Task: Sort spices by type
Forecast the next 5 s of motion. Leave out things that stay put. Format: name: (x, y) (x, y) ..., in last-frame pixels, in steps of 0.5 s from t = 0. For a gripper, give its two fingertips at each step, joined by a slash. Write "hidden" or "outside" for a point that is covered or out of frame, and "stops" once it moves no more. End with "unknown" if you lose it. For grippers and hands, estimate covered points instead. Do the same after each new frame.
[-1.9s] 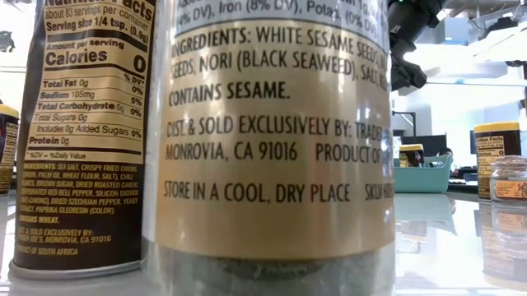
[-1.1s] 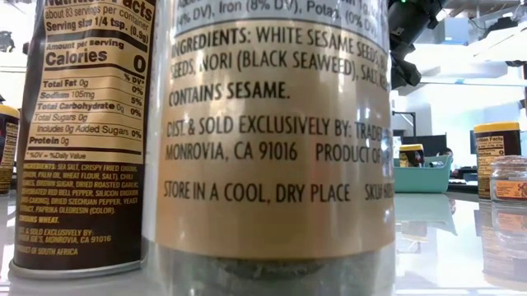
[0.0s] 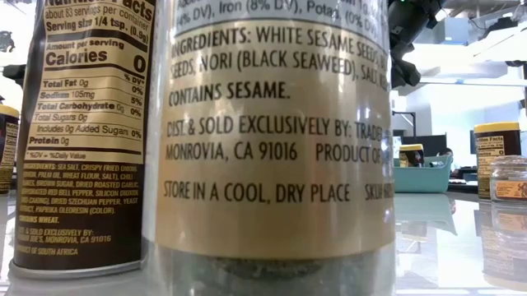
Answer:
clear glass spice jar: hidden hidden hidden hidden hidden hidden hidden hidden (431, 20) (476, 5) (464, 1)
robot's left gripper: (50, 120)/(80, 121) (106, 79)/(131, 71) (184, 42)/(203, 28) (259, 34)/(279, 11) (295, 22)/outside (308, 4)/outside outside outside outside (242, 37)/(272, 21) (310, 45)/(342, 2)
robot's right gripper: (332, 84)/(355, 104) (334, 86)/(357, 105) (381, 66)/(401, 90) (429, 17)/(429, 52) (376, 26)/(369, 49) (359, 11)/(349, 44) (359, 9)/(351, 43) (364, 9)/(354, 44) (395, 23)/(386, 50) outside/(439, 29) outside/(432, 29)

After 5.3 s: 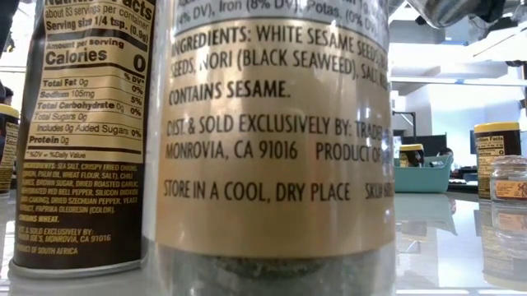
robot's left gripper: (350, 15)/outside outside outside outside outside (349, 16)/outside (348, 17)/outside (350, 13)/outside (350, 13)/outside (349, 15)/outside (346, 22)/outside
robot's right gripper: outside/(416, 21) outside outside outside outside/(359, 0) outside outside outside outside/(340, 13) outside/(339, 21) outside/(338, 21)

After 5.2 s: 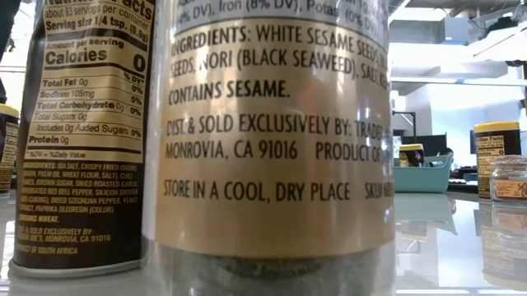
robot's left gripper: (343, 27)/(356, 2) (314, 13)/outside outside outside outside outside stops
robot's right gripper: outside/(339, 21) outside/(387, 7) outside outside outside outside outside outside outside outside outside

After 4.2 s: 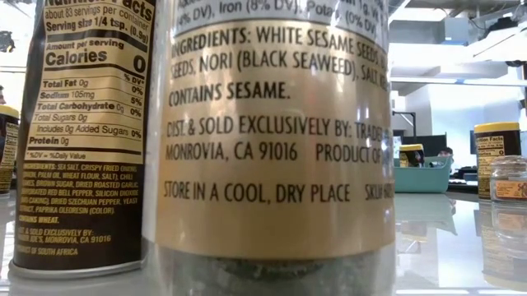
robot's left gripper: outside outside outside outside outside outside outside outside (213, 15)/outside (207, 34)/(212, 15) (188, 43)/(193, 20)
robot's right gripper: outside outside outside outside outside outside/(428, 15) (416, 20)/(418, 63) (375, 8)/(379, 48) (358, 23)/(369, 59) (310, 36)/(326, 69) (250, 61)/(266, 82)

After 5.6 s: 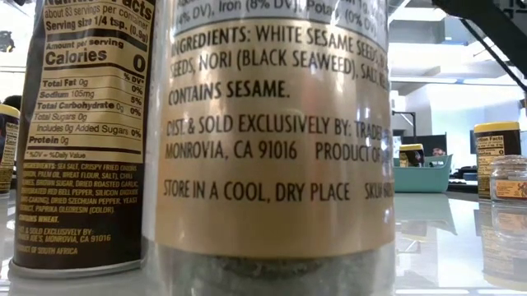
brown spice can with yellow lid: hidden hidden hidden hidden hidden (400, 125) (413, 139) (420, 150) (422, 154) (423, 157) (425, 160)
robot's left gripper: (180, 39)/(184, 12) (179, 41)/(182, 15) (178, 44)/(181, 19) (178, 44)/(181, 19) (178, 47)/(184, 30) (177, 54)/(187, 39) stops
robot's right gripper: (218, 100)/(245, 114) (222, 130)/(252, 139) (227, 138)/(252, 144) (252, 94)/(268, 101) (326, 96)/(342, 99) (383, 111)/(401, 113) (410, 134)/(429, 134) (411, 142)/(429, 141) (414, 152)/(431, 150) stops

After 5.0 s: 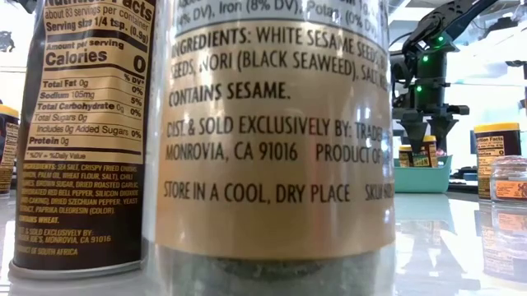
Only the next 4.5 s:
robot's right gripper: (415, 153)/(434, 150) (415, 153)/(434, 150) (415, 153)/(436, 151) (416, 153)/(437, 151) (417, 153)/(438, 150) (417, 153)/(442, 150) (416, 138)/(442, 137) (414, 108)/(445, 115) (394, 86)/(420, 100) (379, 75)/(403, 94)

